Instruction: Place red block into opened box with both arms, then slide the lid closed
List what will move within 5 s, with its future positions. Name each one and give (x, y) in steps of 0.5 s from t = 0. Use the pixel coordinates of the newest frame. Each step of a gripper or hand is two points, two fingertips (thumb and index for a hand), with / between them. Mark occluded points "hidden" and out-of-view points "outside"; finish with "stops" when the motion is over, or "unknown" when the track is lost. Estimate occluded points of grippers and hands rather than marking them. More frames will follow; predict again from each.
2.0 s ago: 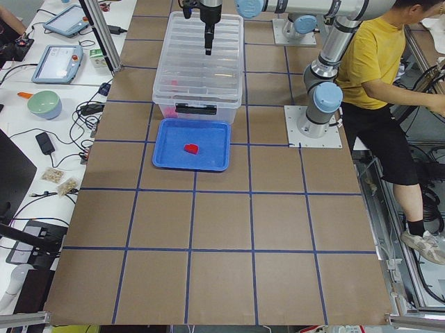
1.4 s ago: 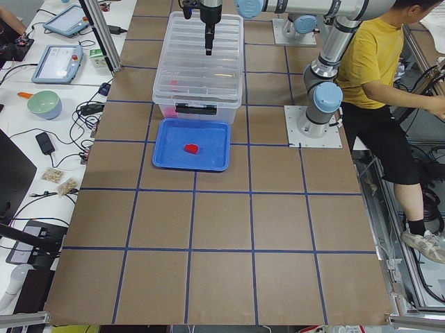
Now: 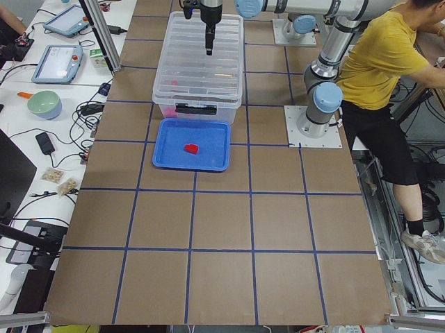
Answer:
clear ribbed plastic lid: (200, 58) (200, 58) (200, 58) (200, 57) (200, 55) (201, 52) (201, 47) (202, 43) (203, 39) (204, 35) (204, 34)
human hand on the left: outside outside outside outside outside (437, 121)/(444, 116) (435, 120)/(444, 116) (432, 119)/(444, 116) (431, 122)/(444, 118) (430, 126)/(444, 119) (438, 111)/(444, 104)
robot's right gripper: (208, 7)/outside (207, 15)/(209, 7) (207, 18)/(209, 9) (206, 19)/(208, 11) (206, 19)/(208, 11) (205, 16)/(207, 8) (203, 12)/(207, 4) (203, 8)/(207, 0) (204, 5)/outside (204, 2)/outside (205, 1)/outside

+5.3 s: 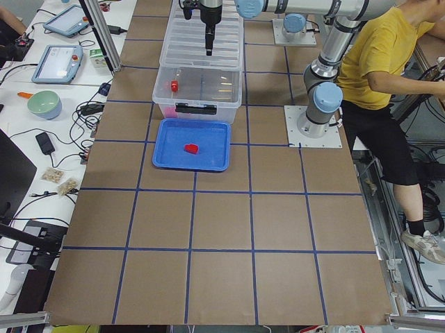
red block: (191, 148) (191, 148) (191, 148) (191, 148) (191, 148) (191, 148) (191, 148) (190, 148) (187, 133) (187, 111) (193, 87)
robot's left gripper: (209, 56)/(211, 43) (210, 57)/(211, 43) (207, 72)/(210, 57) (200, 109)/(206, 92) (191, 144)/(199, 128) (189, 154)/(197, 138) (189, 156)/(197, 140) (192, 153)/(195, 145) (188, 144)/(190, 138) (188, 109)/(190, 103) (196, 84)/(197, 79)
robot's right gripper: (205, 0)/outside outside outside outside outside outside stops

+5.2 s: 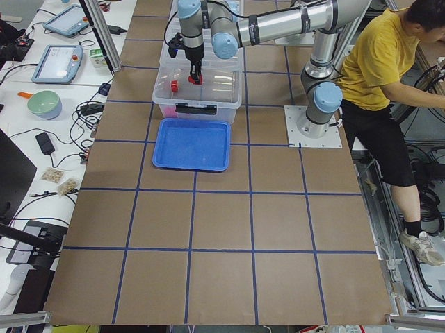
red block: (195, 80) (198, 86) (201, 92) (204, 97) hidden hidden hidden hidden hidden hidden hidden
long green-handled grabber tool: hidden hidden hidden (361, 150) (366, 148) (372, 145) (373, 138) (373, 130) stops
human hand on the left: outside outside outside (367, 134)/(359, 138) (373, 126)/(365, 131) (379, 117)/(370, 123) (381, 116)/(373, 121) (381, 117)/(376, 120) (393, 73)/(392, 69) (405, 33)/(408, 22) (407, 32)/(410, 18)
human hand on the right: outside outside outside (364, 114)/(370, 130) (373, 108)/(378, 123) (382, 101)/(386, 115) (384, 101)/(385, 112) (384, 103)/(381, 111) (384, 100)/(382, 109) stops
robot's left gripper: (198, 84)/(199, 78) (203, 93)/(203, 88) (205, 96)/(206, 91) (207, 101)/(208, 95) (210, 106)/(211, 100) (210, 108)/(211, 99) (205, 104)/(206, 92) (200, 80)/(201, 66) (201, 56)/(203, 42) (205, 52)/(208, 39) (206, 54)/(208, 40)

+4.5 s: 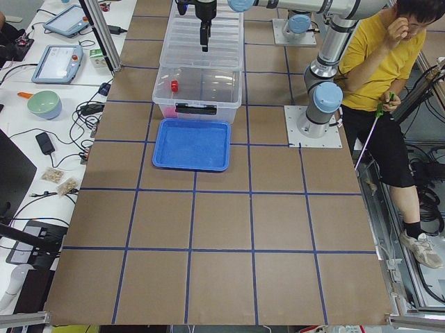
clear ribbed plastic lid: (204, 33) (204, 33) (204, 33) (204, 34) (203, 36) (202, 43) (202, 51) (201, 57) stops
human hand on the left: (405, 33)/(407, 22) (407, 32)/(409, 18) (408, 30)/(411, 15) (408, 30)/(411, 14) (409, 32)/(412, 16) (410, 33)/(413, 17) (411, 35)/(414, 18) (412, 36)/(415, 20) stops
robot's right gripper: outside outside outside outside (212, 1)/outside (210, 7)/outside (210, 14)/(212, 5) (210, 18)/(213, 9) (211, 18)/(213, 9) (210, 18)/(213, 8) (207, 10)/(209, 1)

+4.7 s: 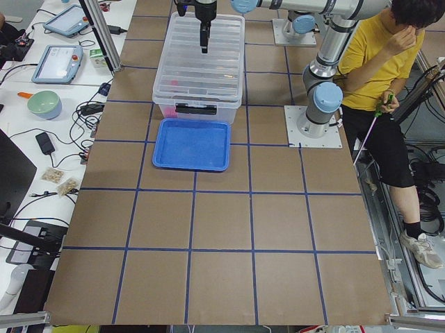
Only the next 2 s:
human hand on the left: (414, 39)/(413, 27) (413, 39)/(412, 27) (412, 40)/(411, 29) (411, 44)/(412, 36) (416, 56)/(421, 58)
robot's right gripper: (209, 16)/(211, 6) (205, 5)/outside outside outside outside

